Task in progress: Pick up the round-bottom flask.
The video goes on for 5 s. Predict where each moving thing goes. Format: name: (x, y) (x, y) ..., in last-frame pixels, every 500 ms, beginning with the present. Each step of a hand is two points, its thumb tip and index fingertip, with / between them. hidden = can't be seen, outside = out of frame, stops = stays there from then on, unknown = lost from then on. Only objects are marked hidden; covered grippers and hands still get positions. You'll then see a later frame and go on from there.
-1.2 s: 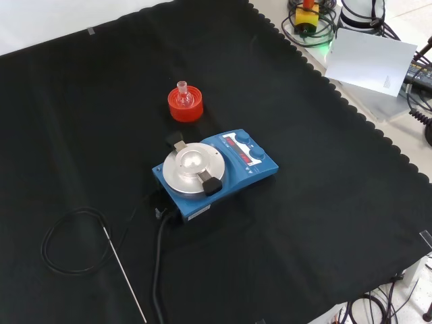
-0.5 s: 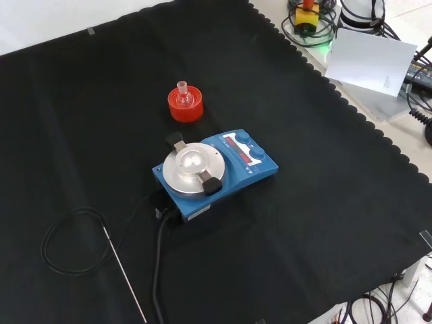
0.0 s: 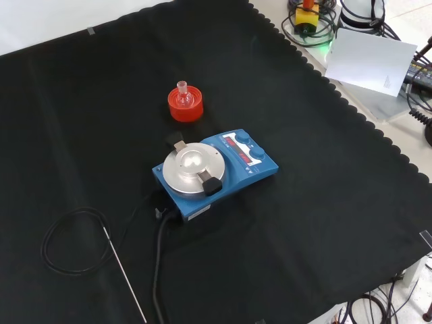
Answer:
white five-fingered robot hand: outside outside outside (177, 25)/(149, 22) (182, 41)/(153, 38) (188, 57)/(157, 54) (193, 74)/(161, 70) (196, 78)/(163, 75) (199, 83)/(166, 80) (197, 87)/(165, 84) (196, 90)/(167, 87)

